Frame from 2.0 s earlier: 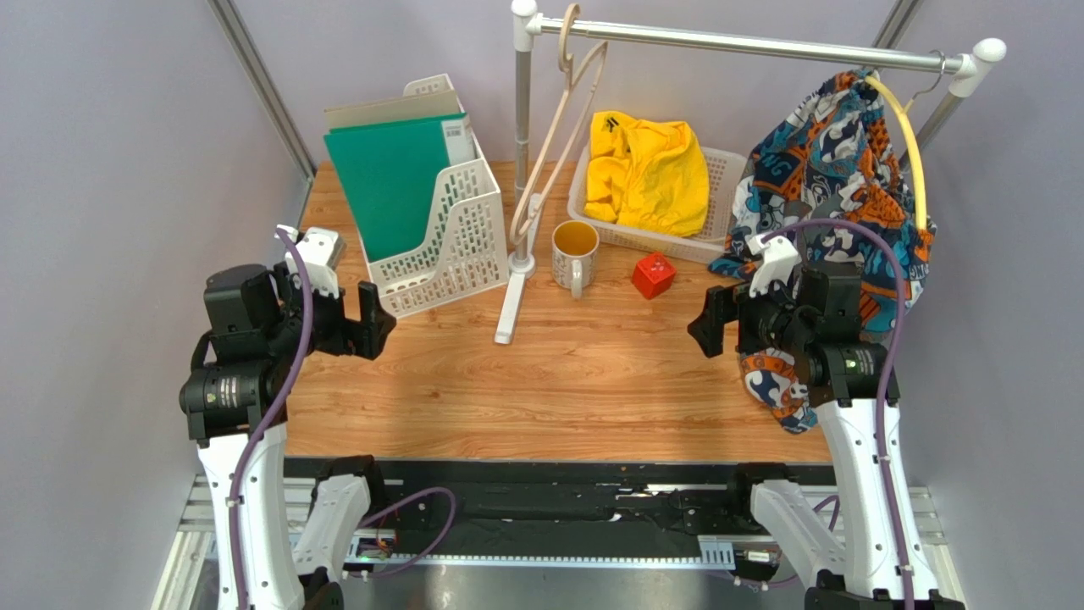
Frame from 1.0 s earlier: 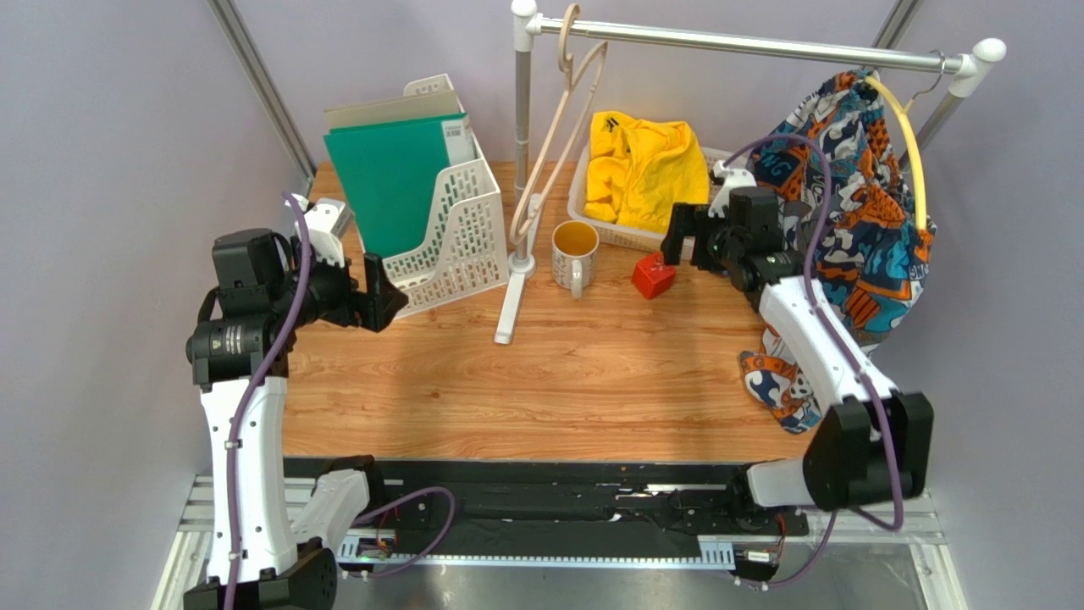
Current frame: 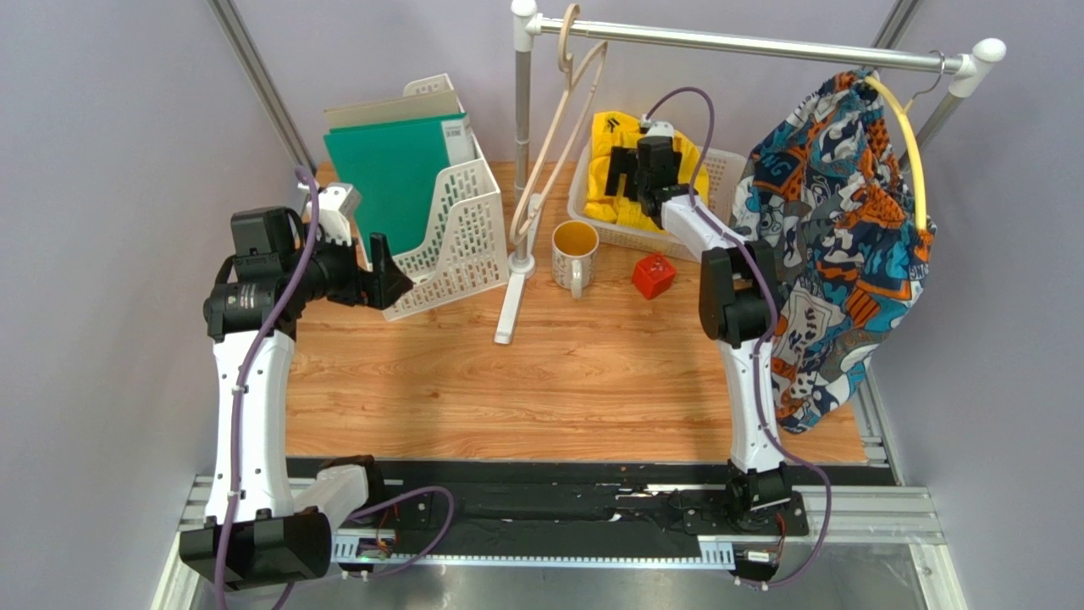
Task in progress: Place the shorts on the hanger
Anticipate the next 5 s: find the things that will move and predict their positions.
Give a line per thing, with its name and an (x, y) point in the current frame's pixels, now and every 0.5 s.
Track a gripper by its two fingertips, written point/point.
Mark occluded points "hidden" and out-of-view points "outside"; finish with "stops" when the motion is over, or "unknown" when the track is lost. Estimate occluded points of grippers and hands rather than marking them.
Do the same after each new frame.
yellow shorts: (647, 173) (644, 173) (657, 170) (660, 199) (673, 237) (642, 371) (585, 384) (573, 395) stops
robot's left gripper: (368, 273)/(411, 282) (367, 274)/(410, 283) (371, 274)/(413, 284) (371, 275)/(414, 287) (371, 278)/(414, 292) (364, 295)/(412, 317) (374, 303)/(417, 322) (398, 308)/(432, 345) (470, 389)/(456, 441) (585, 462)/(563, 485) (569, 468)/(551, 479)
robot's right gripper: (619, 181)/(659, 185) (639, 183)/(640, 183) (676, 147)/(676, 147) (684, 171)/(684, 171) (702, 216)/(702, 217) (660, 354)/(660, 354) (591, 345)/(603, 364) (630, 331)/(659, 335) (687, 401)/(697, 354) (692, 419)/(695, 384) (688, 403)/(688, 402)

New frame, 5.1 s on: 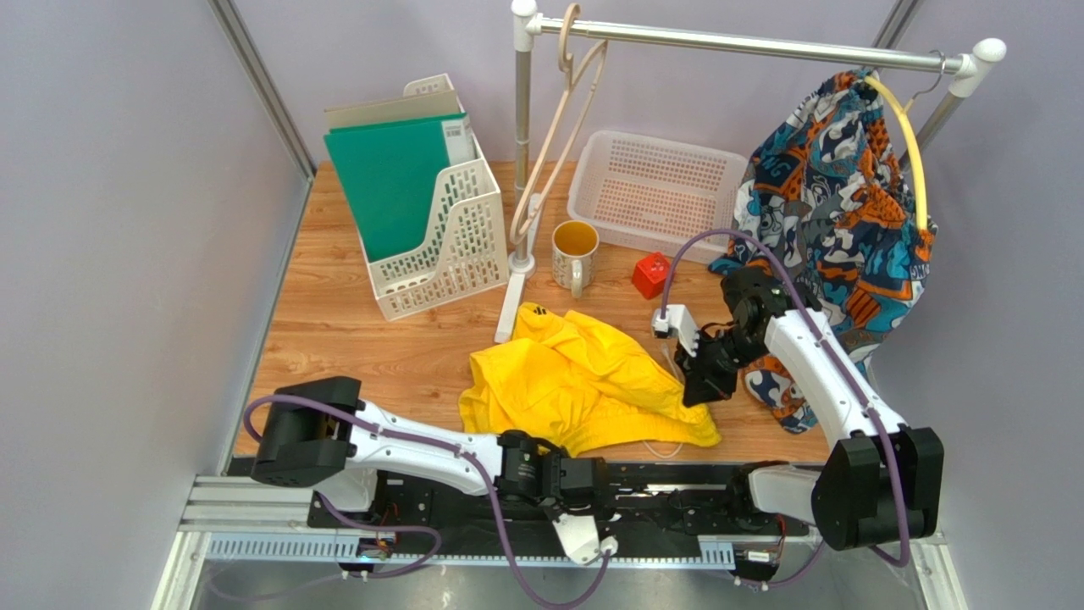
yellow shorts: (571, 393) (556, 389) (526, 392) (523, 395) (523, 395) (521, 396) (520, 393) (520, 392) (519, 382) (525, 354) (560, 365)
robot's left gripper: (568, 464)/(567, 465) (526, 352)/(526, 352) (482, 344)/(482, 344) (479, 336)/(479, 336) (481, 329)/(481, 329) (468, 350)/(477, 355) (461, 356)/(471, 375) (457, 363)/(461, 394) (459, 358)/(459, 358) (418, 276)/(418, 276) (418, 305)/(418, 305)
robot's right gripper: (687, 401)/(687, 401) (672, 379)/(672, 378) (651, 358)/(669, 341) (662, 432)/(654, 379) (639, 471)/(613, 436) (616, 451)/(615, 450) (609, 422)/(609, 422) (609, 415)/(609, 414) (619, 367)/(619, 367) (711, 257)/(711, 257) (688, 279)/(689, 279)

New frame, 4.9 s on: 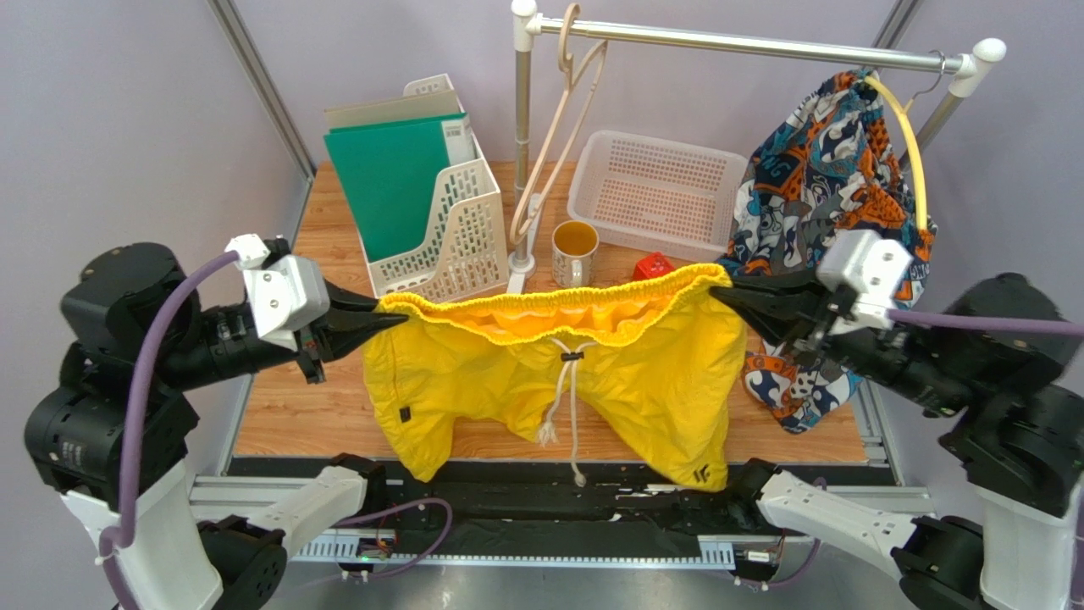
yellow shorts: (564, 364) (546, 369) (549, 409) stops
beige hanger: (561, 124) (561, 124) (561, 124) (561, 124) (561, 124) (561, 124) (561, 124) (560, 122) (558, 115) (565, 117) (577, 179)
robot's left gripper: (409, 306)/(409, 306) (444, 281)/(444, 281) (453, 369)/(453, 369) (457, 386)/(458, 389) (438, 372)/(443, 409) (414, 293)/(447, 342) (401, 261)/(445, 302) (395, 268)/(440, 311) (398, 270)/(442, 313) (400, 271)/(443, 314) (408, 278)/(448, 323)
robot's right gripper: (716, 278)/(716, 277) (661, 255)/(661, 254) (644, 358)/(644, 358) (635, 375)/(636, 372) (646, 382)/(666, 344) (648, 299)/(690, 264) (589, 144)/(628, 151) (524, 135)/(548, 157) (529, 144)/(531, 148) (534, 134)/(536, 137) (559, 213)/(560, 215)

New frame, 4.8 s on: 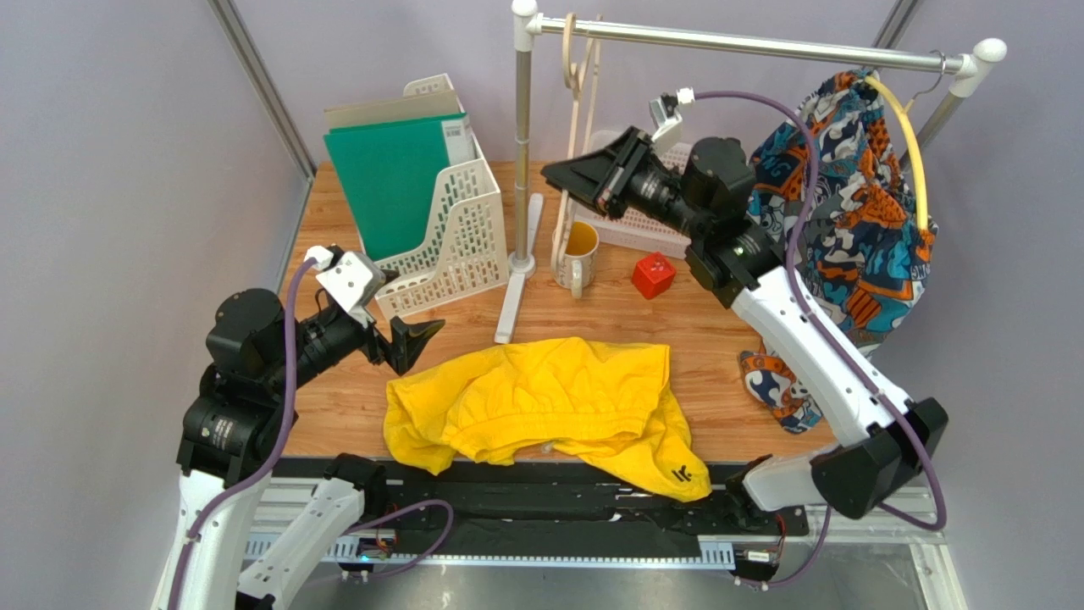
beige hanger: (576, 141) (581, 252) (569, 353) (546, 402) (523, 434) (534, 423) (555, 391) (569, 361) (593, 406) (623, 454) (610, 453)
robot's left gripper: (401, 273)/(444, 316) (411, 288)/(448, 337) (419, 312)/(440, 371) (447, 304)/(455, 357) (468, 369)/(465, 396) (468, 372)/(471, 397) (467, 345)/(475, 368) (475, 337)/(485, 356) (457, 343)/(467, 395) (481, 417)/(468, 460) (483, 437)/(475, 456)
robot's right gripper: (547, 171)/(548, 174) (582, 316)/(583, 315) (614, 433)/(614, 430) (608, 467)/(607, 463) (604, 463)/(601, 445) (589, 412)/(593, 356) (609, 415)/(618, 351) (561, 363)/(561, 358) (617, 389)/(617, 389) (669, 449)/(668, 449) (660, 446)/(660, 445)

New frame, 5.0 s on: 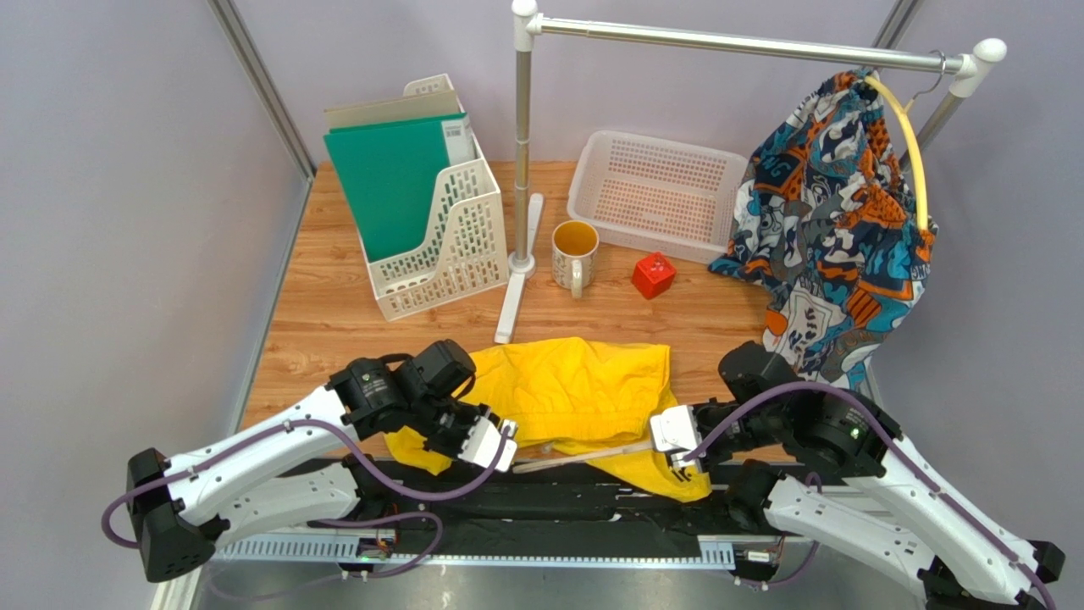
beige hanger: (610, 452) (603, 447) (601, 444) (601, 431) (602, 404) (593, 387) (576, 381) (567, 380) (561, 338) (550, 293) (545, 282)
robot's left gripper: (483, 438)/(475, 455) (479, 439)/(467, 463) (474, 448)/(474, 449) (479, 418)/(479, 418) (484, 387)/(484, 387) (489, 367)/(489, 367) (484, 363)/(484, 363) (468, 352)/(468, 392) (479, 370)/(479, 370) (469, 344)/(469, 344) (474, 342)/(474, 342)
robot's right gripper: (659, 445)/(659, 444) (651, 441)/(651, 441) (648, 438)/(648, 437) (642, 425)/(641, 425) (636, 397)/(636, 396) (622, 388)/(622, 387) (582, 382)/(582, 382) (574, 385)/(574, 385) (570, 378)/(571, 368) (597, 405)/(604, 361) (570, 437)/(573, 388)

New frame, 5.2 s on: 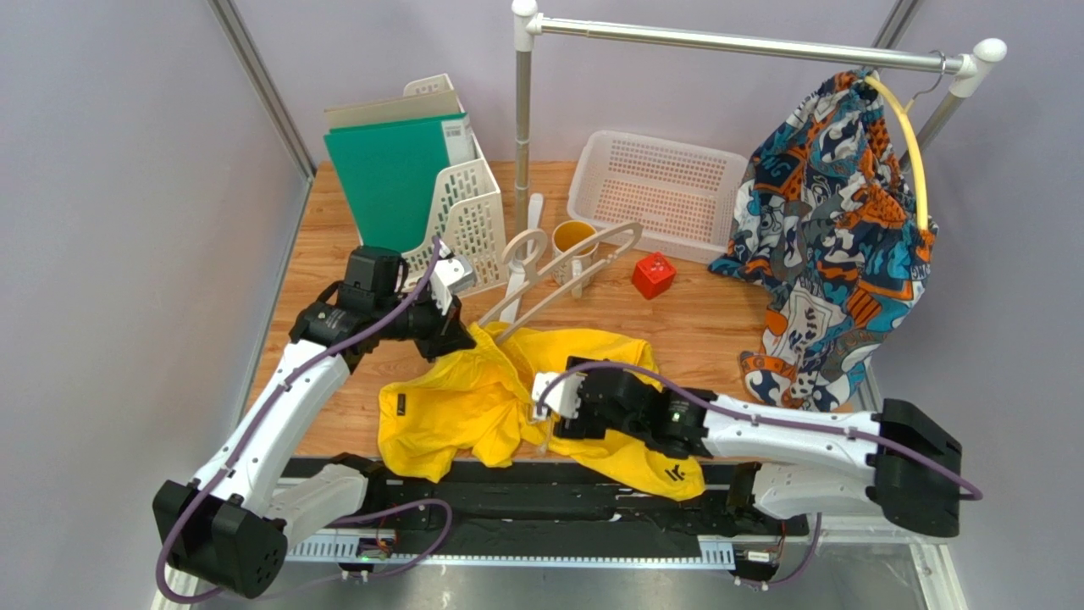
beige hanger: (545, 281) (541, 277) (541, 279) (536, 275) (537, 296) (542, 341) (544, 339) (535, 334) (533, 347) (538, 349) (544, 341)
robot's left gripper: (474, 341)/(474, 341) (467, 342)/(467, 342) (469, 347)/(469, 347) (465, 346)/(465, 346) (448, 359)/(448, 359) (437, 374)/(437, 374) (444, 363)/(444, 363) (438, 362)/(438, 362) (439, 372)/(439, 372) (442, 377)/(442, 377) (443, 356)/(444, 370)
robot's right gripper: (575, 412)/(584, 371) (620, 347)/(627, 337) (618, 349)/(635, 324) (626, 351)/(627, 349) (661, 320)/(661, 320) (662, 327)/(662, 326) (668, 313)/(669, 313) (634, 317)/(661, 293) (598, 354)/(610, 309) (559, 375)/(557, 345) (553, 344)/(553, 344)

